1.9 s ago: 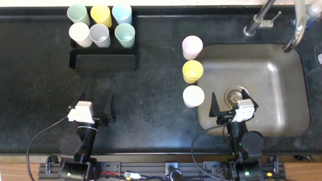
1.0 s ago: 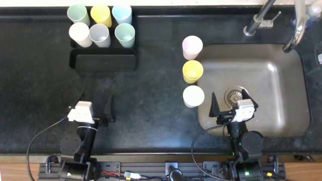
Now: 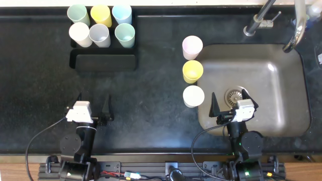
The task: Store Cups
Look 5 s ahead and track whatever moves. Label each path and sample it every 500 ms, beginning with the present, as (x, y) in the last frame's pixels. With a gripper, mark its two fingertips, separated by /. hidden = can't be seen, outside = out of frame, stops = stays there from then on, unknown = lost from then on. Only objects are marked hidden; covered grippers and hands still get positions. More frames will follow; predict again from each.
pink cup: (192, 48) (192, 48) (192, 48) (192, 48) (192, 48) (175, 47) (131, 47) (88, 46) (73, 47) (77, 49) (77, 53)
robot's left gripper: (81, 92)/(107, 93) (82, 91)/(108, 93) (83, 63)/(113, 67) (147, 33)/(177, 36) (170, 47)/(195, 46) (173, 47)/(186, 45) (179, 36)/(179, 36) (62, 40)/(62, 40) (67, 57)/(67, 57) (74, 57)/(74, 57) (71, 62)/(71, 62)

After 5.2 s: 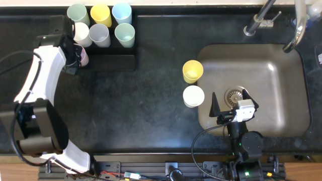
yellow cup: (193, 72) (193, 72) (193, 72) (193, 72) (189, 71) (174, 49) (104, 40) (95, 56) (98, 57) stops
robot's left gripper: (72, 63)/(72, 62) (69, 68)/(72, 57) (116, 33)/(137, 23) (164, 65)/(184, 63) (174, 69)/(184, 69) (170, 49)/(170, 48) (85, 57)/(85, 57) (94, 65)/(94, 65) (96, 64)/(96, 64) (95, 69)/(96, 60) (56, 24)/(70, 6)

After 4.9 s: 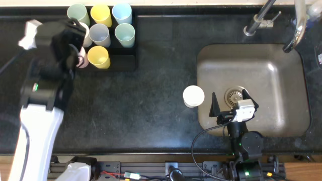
white cup: (193, 97) (193, 97) (193, 97) (193, 97) (193, 97) (193, 97) (193, 97) (193, 97) (187, 84) (178, 63) (168, 42)
robot's left gripper: (66, 33)/(71, 15) (60, 64)/(90, 62) (68, 85)/(96, 85) (77, 93)/(102, 91) stops
robot's right gripper: (216, 93)/(244, 90) (216, 93)/(244, 90) (216, 93)/(244, 90) (216, 93)/(244, 90) (216, 93)/(244, 90) (216, 93)/(245, 90) (216, 93)/(244, 91) (216, 94)/(245, 92) (203, 102)/(225, 99) (204, 95)/(209, 94) (188, 52)/(188, 52)

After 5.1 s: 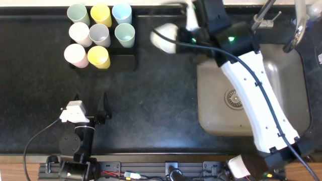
white cup: (166, 38) (131, 52) (126, 56) (129, 57) (127, 56) (125, 56) stops
robot's right gripper: (178, 39)/(178, 39) (137, 54)/(137, 54) (139, 59)/(139, 59) (140, 58)/(140, 58) (140, 53)/(140, 53) (137, 54)/(142, 53) (137, 42)/(156, 37) (206, 55)/(238, 48) (214, 91)/(245, 85) (218, 92)/(247, 90) (218, 92)/(248, 91)

